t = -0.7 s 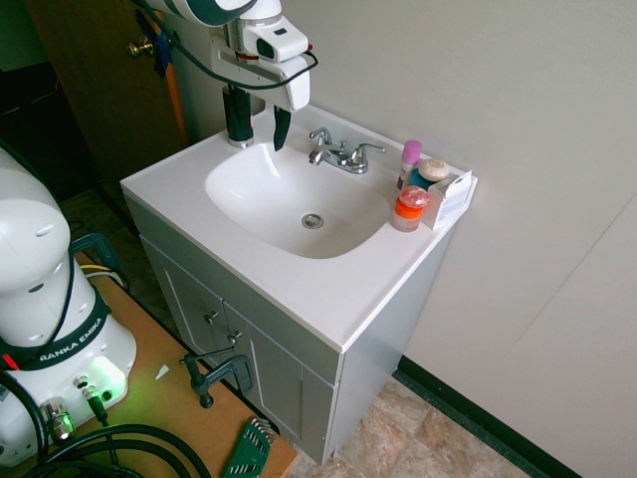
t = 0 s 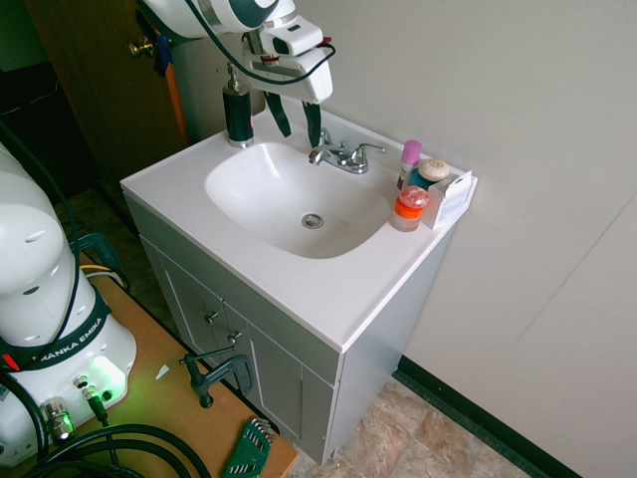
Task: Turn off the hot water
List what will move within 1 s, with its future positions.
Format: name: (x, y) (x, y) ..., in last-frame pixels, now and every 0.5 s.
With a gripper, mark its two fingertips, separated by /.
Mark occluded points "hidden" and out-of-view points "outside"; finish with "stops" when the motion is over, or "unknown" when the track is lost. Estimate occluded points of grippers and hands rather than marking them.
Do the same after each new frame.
robot gripper: (287, 136)/(315, 147) (311, 139)/(335, 144) (318, 141)/(342, 147)

